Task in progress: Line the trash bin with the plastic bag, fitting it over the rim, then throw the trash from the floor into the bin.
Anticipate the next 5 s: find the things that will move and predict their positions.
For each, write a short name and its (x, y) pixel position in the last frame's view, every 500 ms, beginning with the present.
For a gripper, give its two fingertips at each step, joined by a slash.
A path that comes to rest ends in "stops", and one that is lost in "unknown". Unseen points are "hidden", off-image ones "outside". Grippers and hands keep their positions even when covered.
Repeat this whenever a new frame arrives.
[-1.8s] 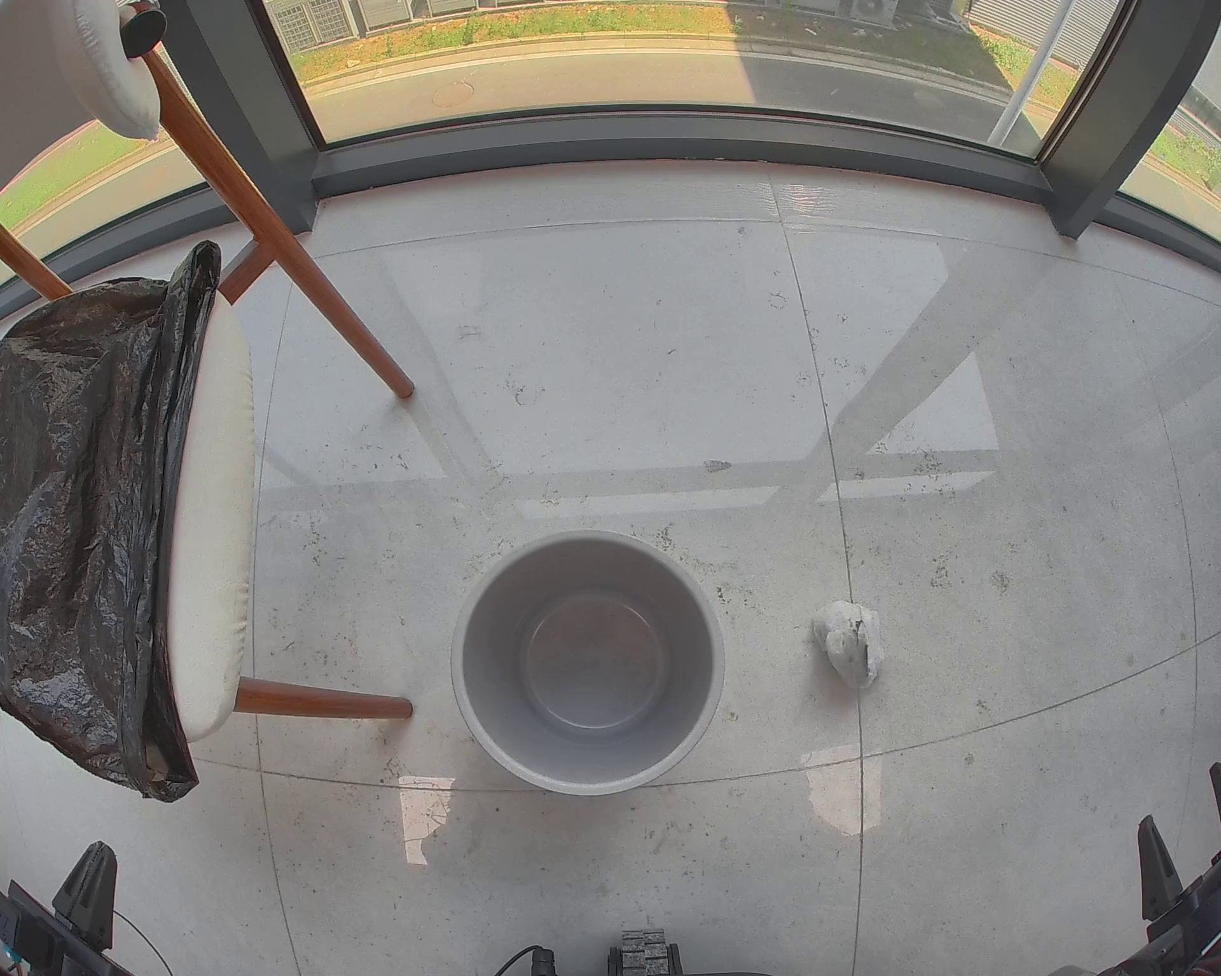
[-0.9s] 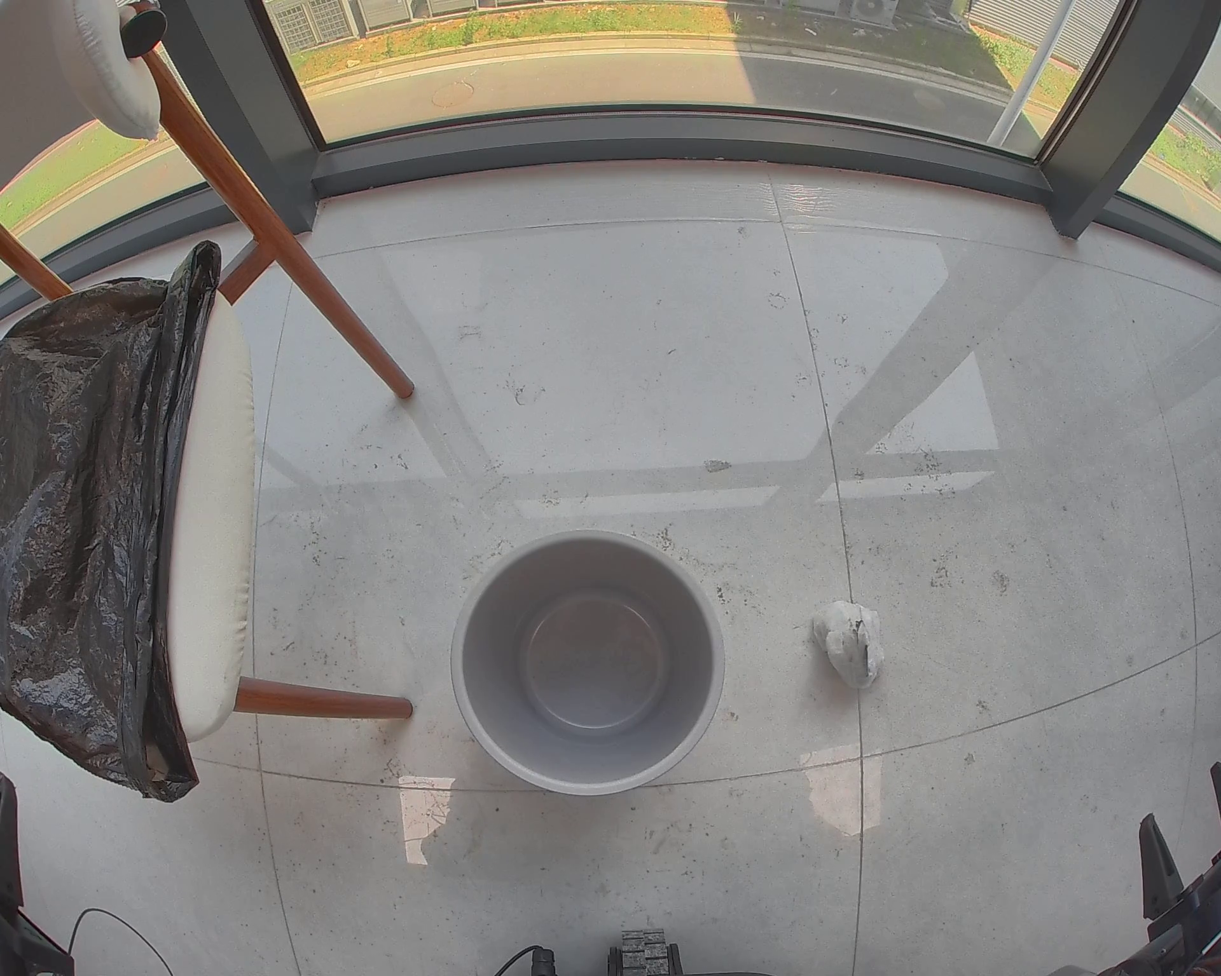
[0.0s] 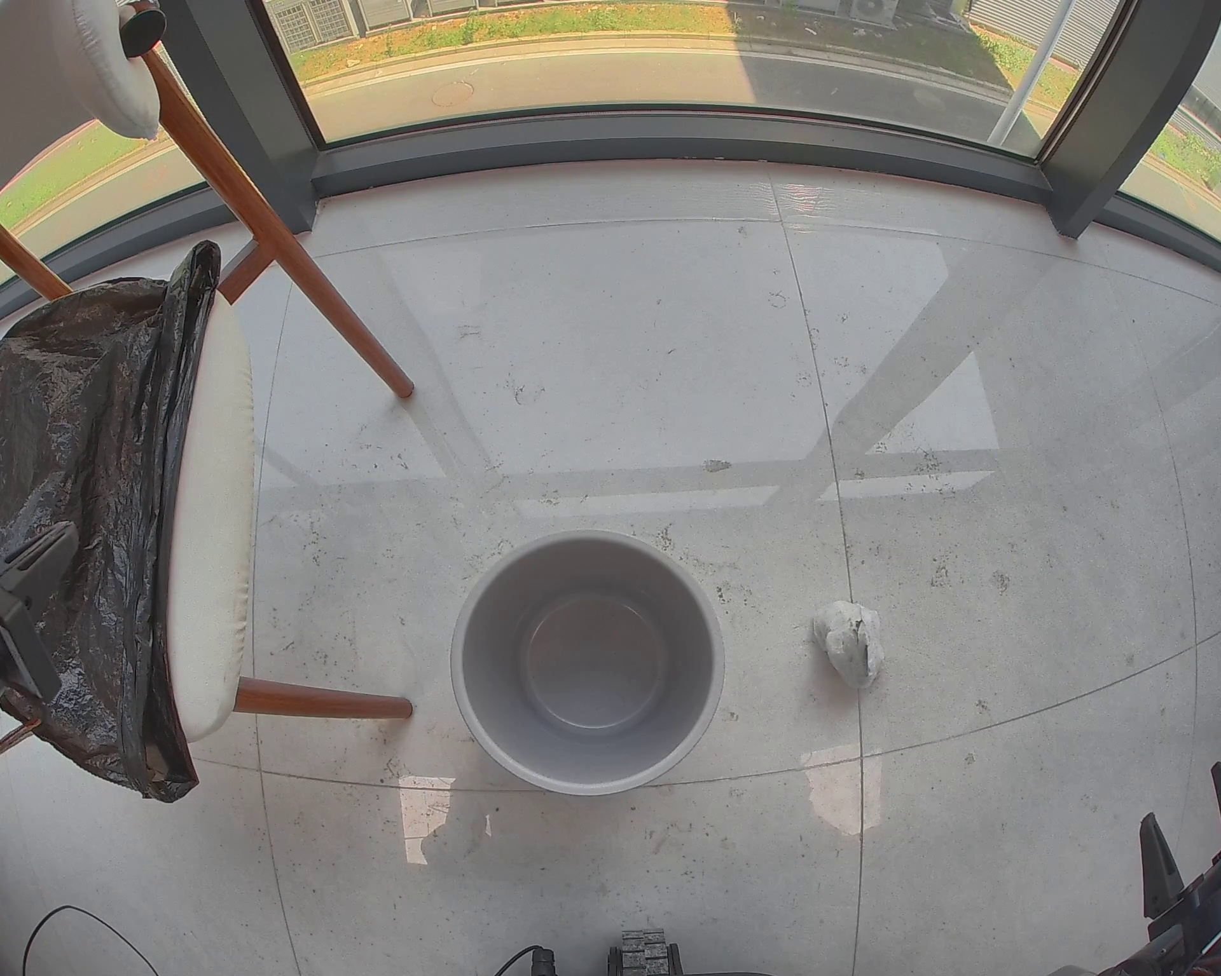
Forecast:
black plastic bag: (95, 524) (95, 524) (95, 524) (95, 524) (92, 526) (96, 529) (101, 533) (106, 536) (111, 539) (116, 542) (127, 522)
robot's left gripper: (65, 531)/(69, 533) (126, 492)/(137, 494) (111, 445)/(203, 455) (129, 460)/(220, 471) (129, 479)/(219, 491) (166, 508)/(178, 510) (182, 500)/(193, 500) (193, 488)/(197, 481) (170, 453)/(171, 445) (154, 428)/(152, 419) (104, 414)/(96, 403)

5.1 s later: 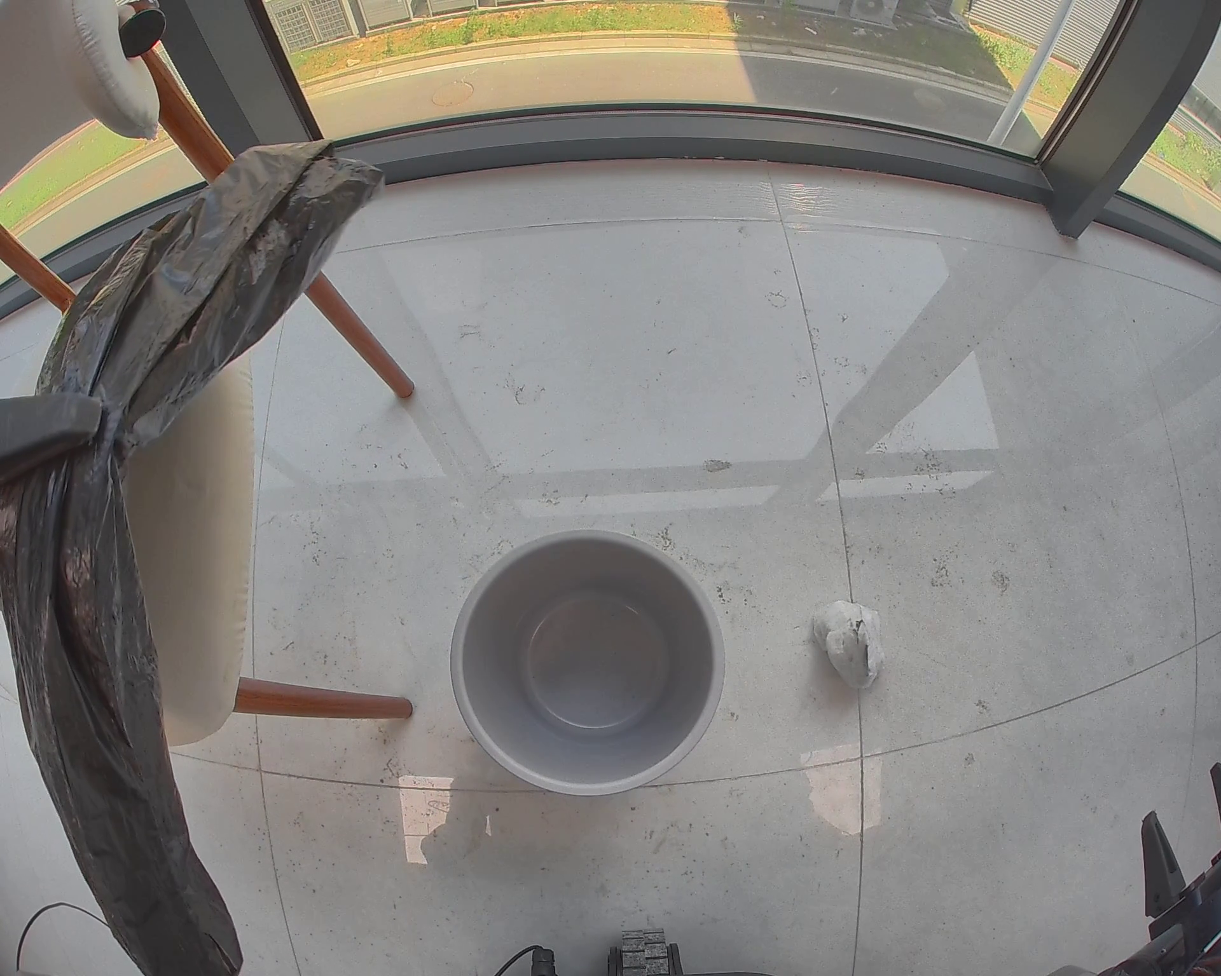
black plastic bag: (130, 515) (200, 467) (534, 486) (639, 612) (663, 714) (677, 756) (689, 784) (696, 803) (681, 756) (667, 713) (656, 701)
robot's left gripper: (105, 410)/(96, 399) (106, 365)/(85, 343) (406, 710)/(370, 691) (724, 791)/(725, 783) outside outside outside outside (742, 909)/(744, 906) (723, 804)/(724, 799) (699, 727)/(699, 722)

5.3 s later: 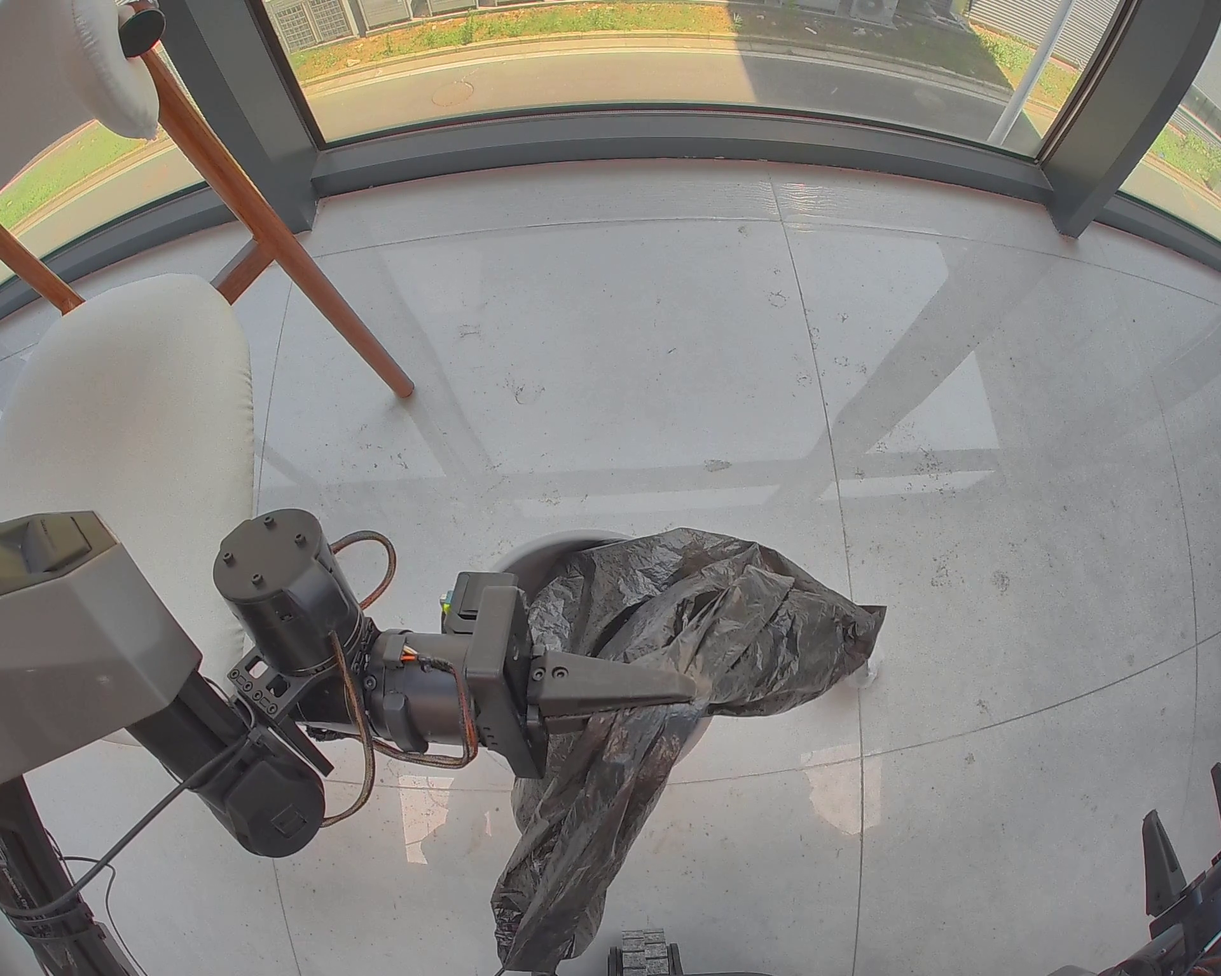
black plastic bag: (649, 696) (641, 686) (639, 682) (624, 661) (595, 639) (572, 645) (561, 661) (545, 677) (527, 685) (519, 658) (571, 641)
robot's left gripper: (690, 682)/(690, 676) (665, 626)/(664, 620) (664, 624)/(663, 617) (640, 567)/(639, 561) (573, 534)/(573, 529) (543, 644)/(545, 644) (550, 675)/(553, 677) (540, 690)/(544, 693) (521, 674)/(526, 678) (516, 633)/(522, 639) (574, 702)/(577, 711)
robot's right gripper: (1150, 817)/(1213, 773) (1150, 817)/(1213, 773) (1195, 742)/outside (1094, 553)/(1116, 594) (932, 488)/(983, 538) (834, 448)/(892, 496) (725, 482)/(728, 484) (636, 593)/(639, 595) (628, 669)/(631, 670) (733, 635)/(737, 636) (756, 601)/(760, 603)

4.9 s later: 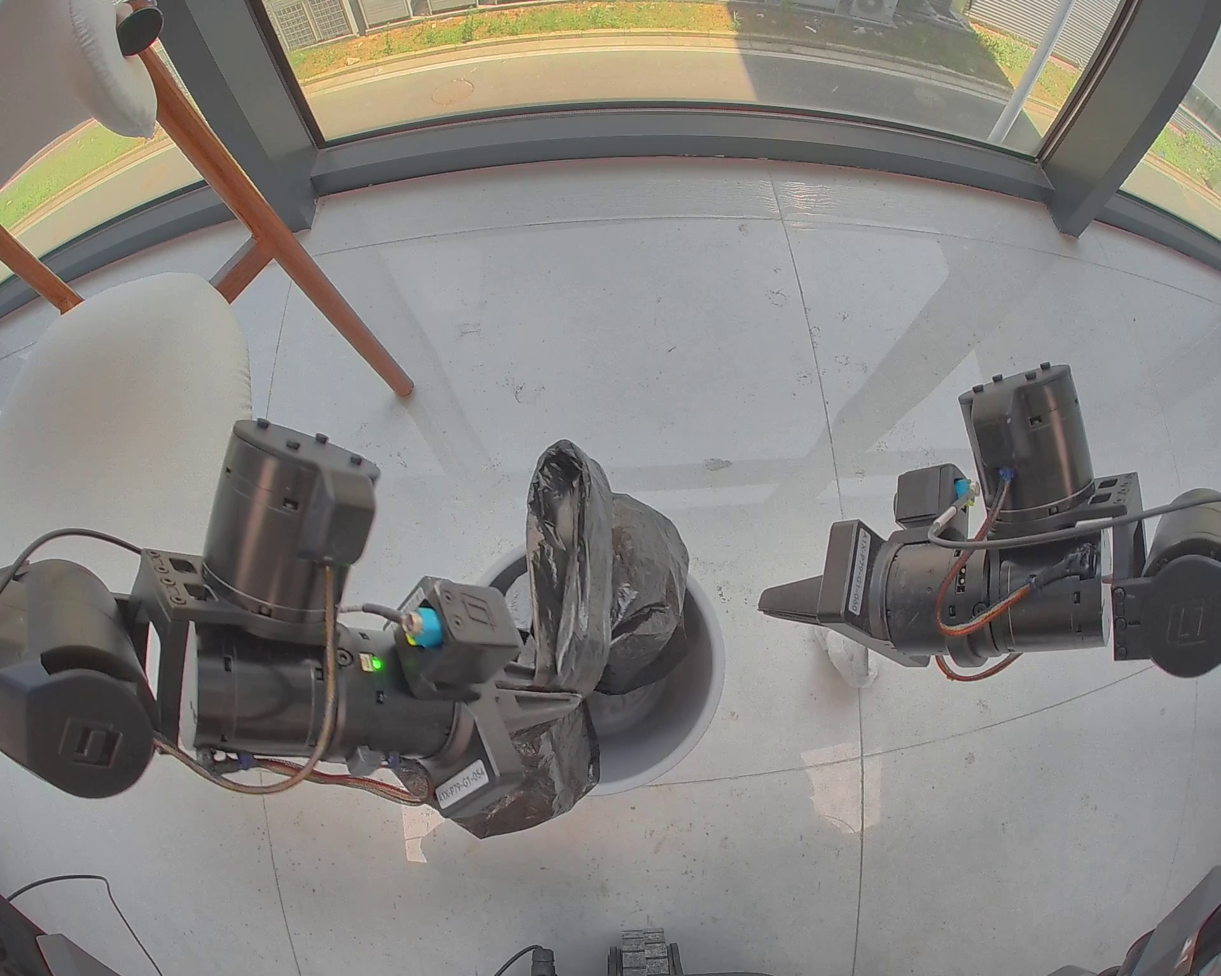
black plastic bag: (565, 644) (595, 629) (597, 629) (601, 635) (607, 640) (612, 643) (602, 643) (591, 644) (583, 652) (574, 659) (569, 664)
robot's left gripper: (562, 688)/(566, 696) (581, 717)/(584, 726) (580, 717)/(582, 726) (580, 718)/(582, 726) (581, 693)/(583, 701) (579, 685)/(582, 693) (578, 673)/(581, 681) (550, 714)/(553, 721) (506, 651)/(581, 774) (490, 577)/(591, 673) (491, 601)/(585, 690)
robot's right gripper: (765, 608)/(769, 610) (715, 590)/(737, 598) (622, 556)/(741, 596) (598, 556)/(716, 588) (642, 602)/(761, 616) (710, 605)/(716, 605) (702, 588)/(708, 589) (637, 603)/(643, 603) (668, 637)/(673, 637) (686, 647)/(691, 647) (699, 644)/(704, 644)

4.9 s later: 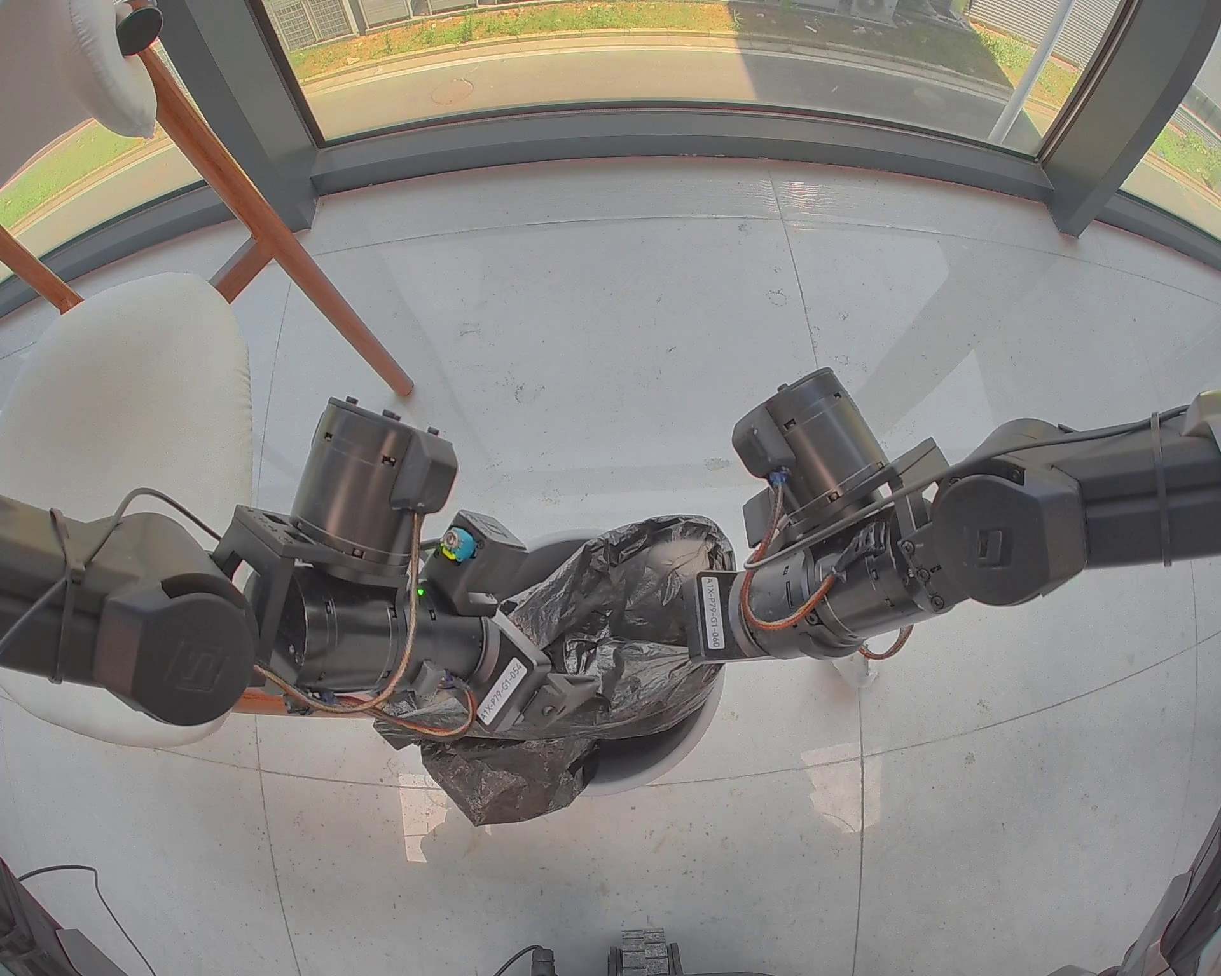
black plastic bag: (568, 663) (570, 667) (563, 672) (575, 666) (584, 661) (588, 657) (592, 653) (592, 648) stops
robot's left gripper: (490, 590)/(586, 678) (513, 639)/(519, 644) (471, 637)/(475, 640) (503, 577)/(508, 580) (525, 583)/(530, 586) (554, 584)/(559, 587) (555, 593)/(560, 595) (528, 578)/(564, 601) (501, 526)/(600, 580) (492, 513)/(593, 567) (486, 518)/(589, 569)
robot's right gripper: (696, 644)/(701, 643) (688, 649)/(693, 649) (689, 682)/(694, 680) (765, 671)/(769, 670) (773, 658)/(776, 657) (755, 631)/(800, 622) (750, 713)/(830, 689) (698, 728)/(786, 730) (605, 691)/(698, 740) (557, 669)/(643, 731) (585, 673)/(622, 698)

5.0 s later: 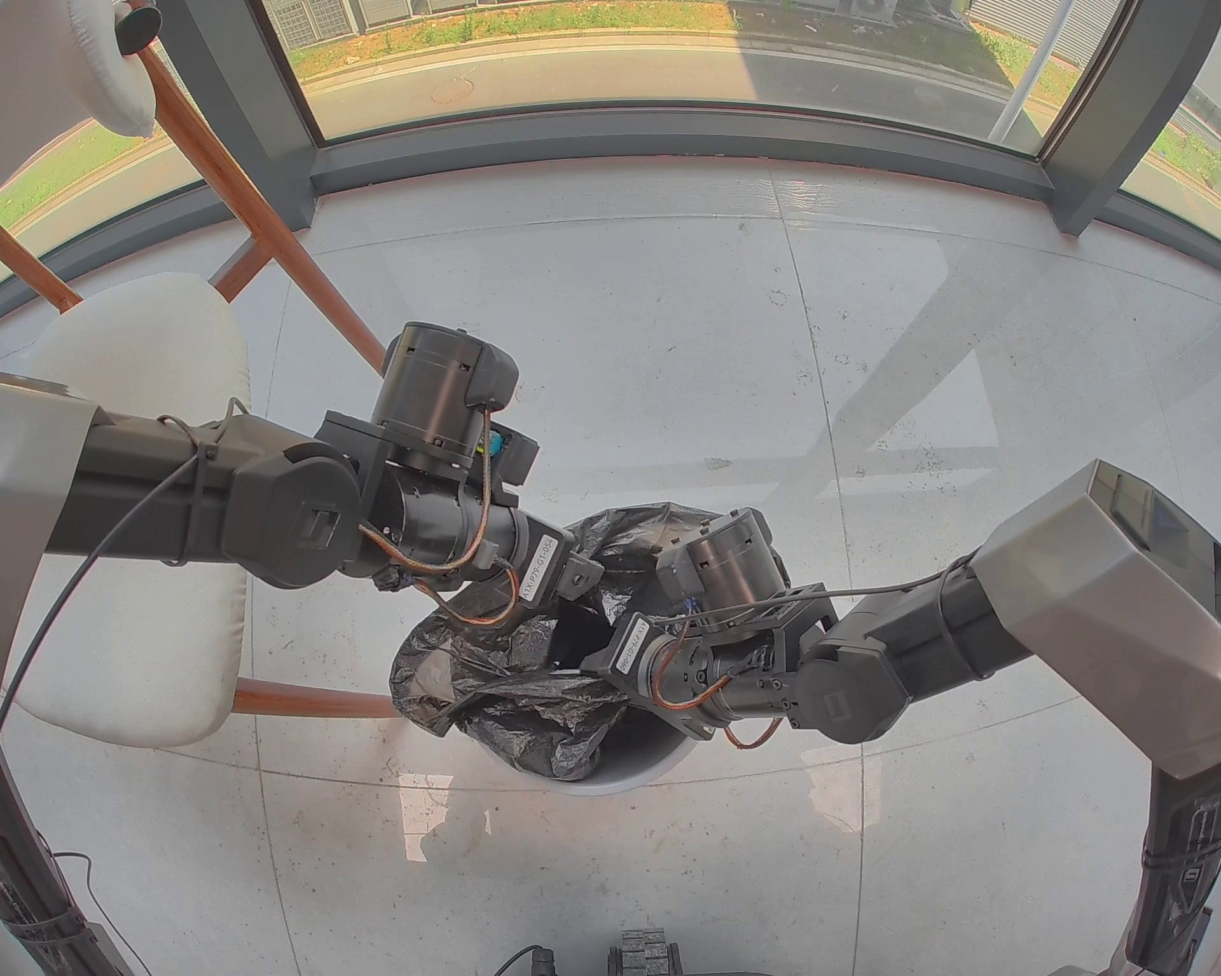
black plastic bag: (589, 640) (602, 664) (610, 676) (610, 673) (608, 668) (595, 652) (582, 637) (586, 641) stops
robot's left gripper: (486, 518)/(589, 569) (485, 521)/(587, 575) (485, 544)/(583, 600) (488, 558)/(585, 615) (520, 579)/(580, 615) (542, 599)/(547, 602) (518, 560)/(523, 562) (517, 558)/(521, 560) (499, 548)/(503, 551) (461, 538)/(465, 541) (457, 548)/(461, 550)
robot's right gripper: (585, 673)/(622, 698) (648, 729)/(653, 731) (690, 767)/(695, 769) (661, 738)/(760, 770) (678, 713)/(775, 750) (706, 700)/(805, 741) (642, 663)/(739, 708) (612, 672)/(680, 704) (682, 728)/(686, 730) (737, 791)/(741, 792) (709, 785)/(807, 806)

